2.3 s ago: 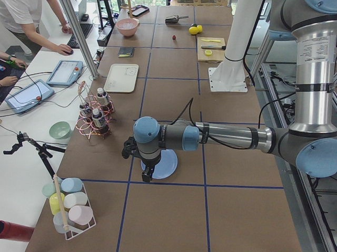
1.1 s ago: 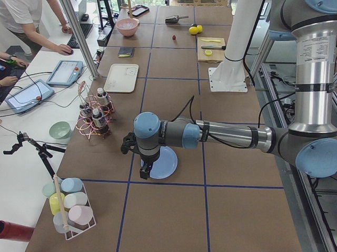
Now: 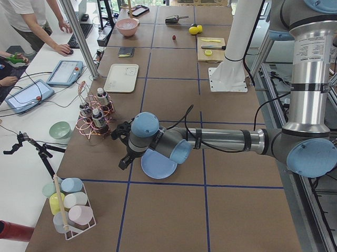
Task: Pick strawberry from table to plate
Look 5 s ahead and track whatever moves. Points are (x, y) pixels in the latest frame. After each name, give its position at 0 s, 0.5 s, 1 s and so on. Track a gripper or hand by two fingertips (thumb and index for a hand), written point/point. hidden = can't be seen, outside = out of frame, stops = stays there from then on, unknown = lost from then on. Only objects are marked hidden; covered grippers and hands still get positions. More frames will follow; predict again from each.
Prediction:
blue plate: (159, 163) (159, 163) (159, 163) (159, 163) (158, 148) (158, 131) (161, 106) (167, 75) (169, 74) (169, 75) (170, 76)
left gripper: (121, 169)/(124, 165) (130, 173)/(133, 170) (139, 178)/(142, 175) (148, 183)/(151, 180) (149, 168)/(151, 165) (147, 150)/(149, 147) (150, 121)/(152, 118) (155, 85)/(157, 83) (157, 83)/(158, 81) (158, 84)/(159, 82) (159, 86)/(160, 84)

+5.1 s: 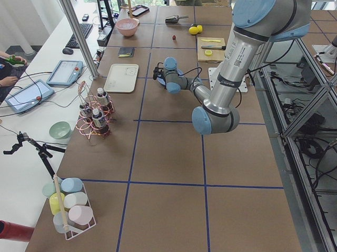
left gripper: (160, 86)/(161, 84) (144, 98)/(146, 95) (129, 109)/(131, 106) (118, 124)/(120, 121) (130, 160)/(132, 157) (140, 189)/(142, 186) (140, 188)/(142, 184) stops
right gripper: outside outside outside outside outside (165, 20)/(166, 18) (168, 27)/(169, 24) (171, 34)/(171, 31) (173, 37)/(173, 35) stops
seated person's right hand: (21, 61)/(27, 64) (21, 61)/(27, 64) (21, 61)/(26, 64) (20, 61)/(26, 64) (20, 62)/(26, 64) (20, 62)/(26, 65) (19, 63)/(25, 66) (18, 63)/(24, 67) (16, 64)/(21, 68) (14, 65)/(19, 69) outside

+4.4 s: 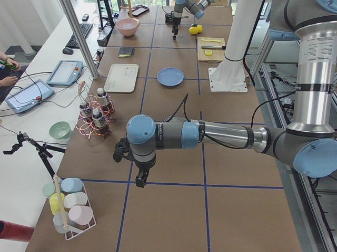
red strawberry: (174, 37) (174, 37) (174, 37) (174, 38) (170, 42) (168, 51) (168, 66) (169, 73) (171, 77) stops
right gripper: (174, 39)/(175, 37) (174, 39)/(175, 37) (174, 39)/(175, 37) (174, 39)/(174, 37) (170, 43)/(171, 41) (168, 52)/(168, 50) (168, 68)/(168, 66) (169, 74)/(170, 72) (170, 77)/(171, 75) (163, 64)/(164, 62) (157, 51)/(157, 48)
seated person's right hand: (14, 65)/(19, 69) outside outside outside outside outside (2, 64)/(3, 69) stops

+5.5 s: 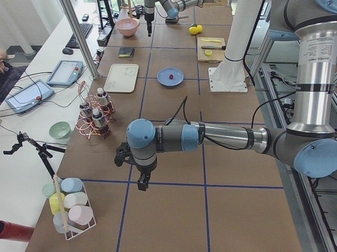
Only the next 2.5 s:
right gripper: (150, 37)/(150, 34) (157, 25)/(157, 23) (164, 14)/(164, 12) (168, 8)/(168, 6) stops

